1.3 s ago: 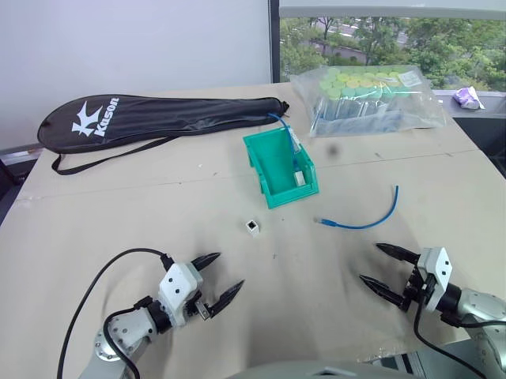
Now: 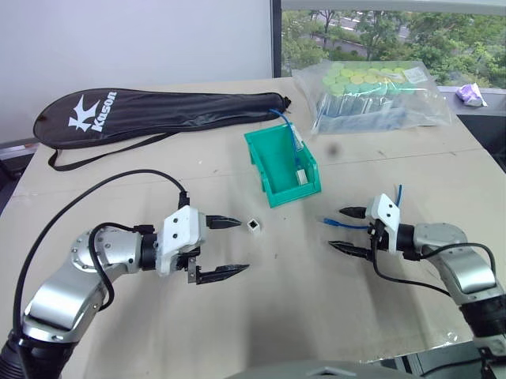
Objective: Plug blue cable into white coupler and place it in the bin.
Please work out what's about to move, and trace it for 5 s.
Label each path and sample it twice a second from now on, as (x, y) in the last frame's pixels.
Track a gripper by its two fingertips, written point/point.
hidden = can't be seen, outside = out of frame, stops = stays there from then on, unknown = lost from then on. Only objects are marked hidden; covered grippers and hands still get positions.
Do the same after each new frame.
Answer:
blue network cable: (368, 223) (366, 228) (343, 234) (339, 236) (339, 234) (339, 231) (360, 201) (365, 195) (369, 190) (379, 180) (383, 174)
white coupler: (255, 226) (255, 226) (255, 226) hidden hidden hidden hidden hidden hidden hidden (263, 220)
left gripper: (241, 223)/(249, 265) (239, 222)/(245, 266) (248, 221)/(253, 265) (283, 217)/(284, 258) (291, 221)/(290, 256) (293, 235)/(293, 240) (316, 220)/(317, 224) (326, 222)/(327, 227) (318, 216)/(323, 230) (296, 212)/(304, 233) (237, 208)/(262, 219)
right gripper: (339, 211)/(328, 242) (325, 223)/(323, 235) (297, 229)/(295, 246) (333, 237)/(322, 270) (360, 247)/(341, 281) (368, 248)/(348, 284) (364, 255)/(345, 286) (335, 195)/(327, 211) (334, 194)/(329, 204) (341, 186)/(337, 189) (339, 185)/(335, 189)

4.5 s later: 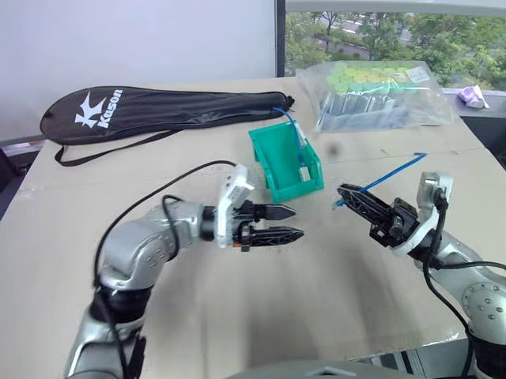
blue network cable: (379, 180) (383, 174) (380, 181) (379, 183) (359, 173) (332, 175) (304, 180) (294, 182) (295, 184) (295, 186) (312, 153)
white coupler: hidden (263, 220) (263, 220) (263, 220) (264, 224) (267, 228) (270, 231) (271, 233) (272, 234) (273, 235) (278, 205)
left gripper: (296, 212)/(304, 233) (237, 208)/(262, 219) (249, 216)/(268, 232) (263, 210)/(278, 228) (271, 219)/(277, 230) (275, 224)/(278, 235) (278, 227)/(281, 240) (279, 227)/(283, 242) (280, 225)/(284, 246) (281, 223)/(285, 249) (258, 207)/(268, 236)
right gripper: (341, 186)/(337, 189) (339, 185)/(335, 189) (337, 190)/(333, 194) (335, 192)/(331, 196) (314, 186)/(310, 191) (292, 196)/(289, 202) (271, 210)/(269, 217) (263, 216)/(261, 224) (264, 217)/(262, 224) (265, 218)/(263, 225) (277, 185)/(274, 191)

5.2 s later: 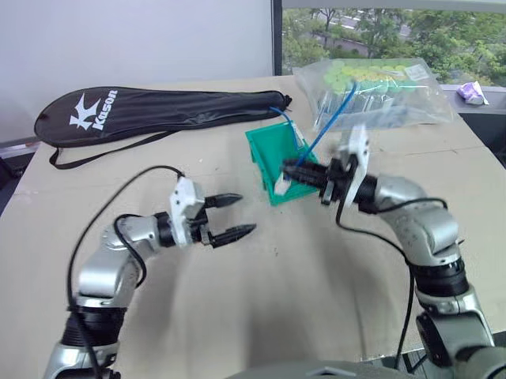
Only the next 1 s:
blue network cable: (323, 130) (308, 113) (296, 121)
white coupler: (282, 185) (287, 159) (275, 171)
left gripper: (243, 197)/(256, 226) (221, 159)/(247, 182) (224, 171)/(249, 194)
right gripper: (284, 162)/(281, 169) (290, 127)/(281, 135) (334, 134)/(318, 156)

